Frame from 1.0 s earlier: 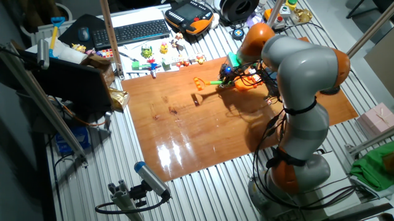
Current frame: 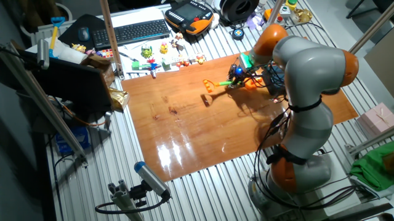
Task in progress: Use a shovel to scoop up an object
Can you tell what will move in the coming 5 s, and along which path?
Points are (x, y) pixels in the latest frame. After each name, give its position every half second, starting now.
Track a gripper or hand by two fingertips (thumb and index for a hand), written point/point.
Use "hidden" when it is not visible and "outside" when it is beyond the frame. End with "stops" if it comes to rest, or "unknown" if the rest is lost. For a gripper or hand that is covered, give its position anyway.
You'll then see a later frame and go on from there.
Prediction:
orange and green toy shovel: (237, 82) (234, 82) (230, 83) (223, 86) (216, 90) (212, 96) (210, 101) (209, 104) (207, 106) stops
small red and white figurine: (257, 79) (253, 79) (249, 78) (243, 80) (236, 84) (232, 91) (229, 96) stops
robot gripper: (234, 85)/(233, 81) (231, 85)/(230, 81) (227, 86)/(226, 82) (221, 89)/(220, 84) (215, 93)/(214, 89) (211, 99)/(210, 95) (210, 104)/(208, 99) (209, 107)/(208, 102) (208, 108)/(206, 103) (207, 109)/(205, 103) (211, 108)/(207, 100)

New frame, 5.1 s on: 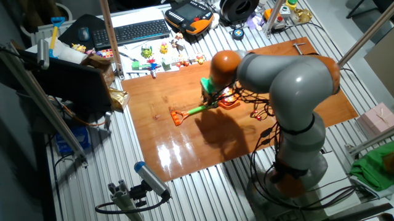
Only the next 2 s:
robot gripper: (211, 108)/(207, 99) (217, 102)/(212, 94) (225, 93)/(220, 86) (228, 94)/(221, 87) (230, 94)/(222, 89)
human hand: outside outside (137, 3)/(140, 7) (146, 10)/(148, 16) (156, 17)/(156, 25)

